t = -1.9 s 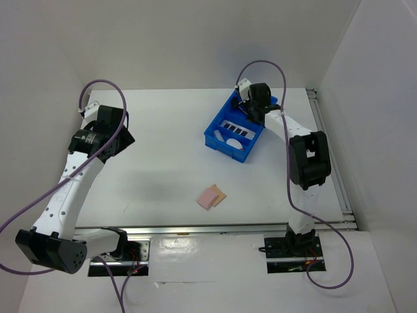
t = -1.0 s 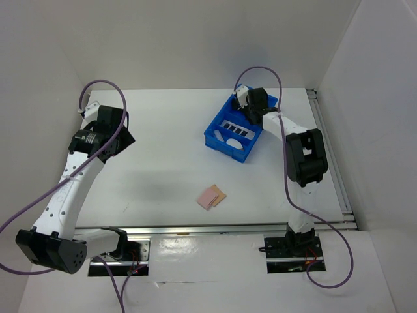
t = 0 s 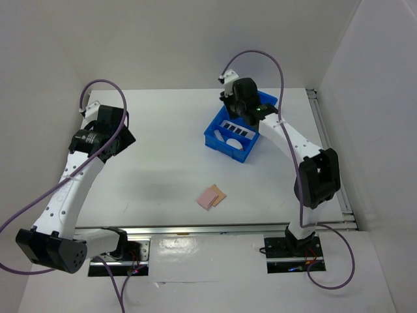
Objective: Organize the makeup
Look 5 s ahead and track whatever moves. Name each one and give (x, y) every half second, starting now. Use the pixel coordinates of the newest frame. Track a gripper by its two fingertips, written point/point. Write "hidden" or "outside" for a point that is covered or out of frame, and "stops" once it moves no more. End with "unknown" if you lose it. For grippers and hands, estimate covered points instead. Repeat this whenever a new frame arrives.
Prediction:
pink square makeup compact: (207, 198) (207, 198) (207, 198) (207, 198) (207, 198) (207, 198) (202, 198) (198, 197) (197, 195) (198, 189) (210, 163)
robot's left gripper: (112, 150)/(127, 140) (114, 150)/(130, 140) (161, 160)/(178, 161) (153, 162)/(171, 160) (137, 160)/(154, 155) (136, 162)/(153, 157) (136, 162)/(153, 157) (135, 162)/(153, 157) (134, 162)/(151, 157) (130, 161)/(148, 156) (128, 161)/(146, 156)
robot's right gripper: (227, 109)/(229, 108) (205, 180)/(225, 175) (217, 194)/(239, 193) (210, 197)/(232, 199) (198, 196)/(219, 198) (197, 198)/(216, 200) (198, 196)/(210, 197) (198, 194)/(207, 194) (197, 189)/(200, 189) (199, 182)/(202, 182) (199, 168)/(201, 168)

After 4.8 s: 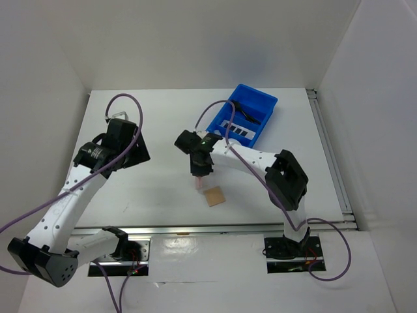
pink square makeup compact: (199, 181) (226, 134) (254, 95) (262, 93) (253, 101) (249, 103) (251, 105) (254, 106) stops
robot's left gripper: (129, 161)/(146, 155) (127, 161)/(145, 155) (126, 157)/(143, 151) (127, 156)/(144, 150) (127, 156)/(145, 150) (128, 156)/(145, 150) (129, 156)/(146, 150) (130, 155)/(147, 149) (127, 152)/(144, 145) (128, 154)/(145, 148) (126, 155)/(143, 149)
robot's right gripper: (199, 175)/(201, 174) (208, 137)/(210, 137) (258, 87)/(260, 87) (267, 89)/(268, 90) (258, 101)/(259, 102) (255, 104)/(255, 106) (259, 105)/(259, 107) (259, 81)/(260, 95) (228, 98)/(244, 103) (202, 191)/(222, 182) (207, 202)/(226, 193)

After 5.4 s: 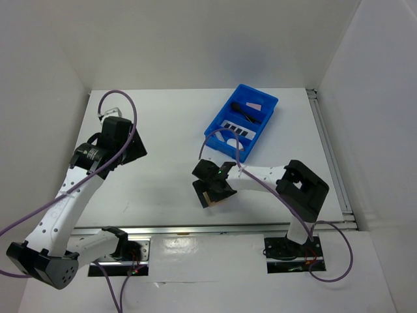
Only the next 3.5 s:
tan square makeup compact: (214, 196) (206, 185) (222, 119) (252, 98) (258, 102) (260, 106) stops
robot's right gripper: (206, 205)/(226, 196) (201, 197)/(215, 191) (211, 114)/(227, 114) (251, 93)/(264, 100) (256, 98)/(268, 105) (253, 94)/(268, 104) (269, 84)/(288, 94) (298, 136)/(318, 149)

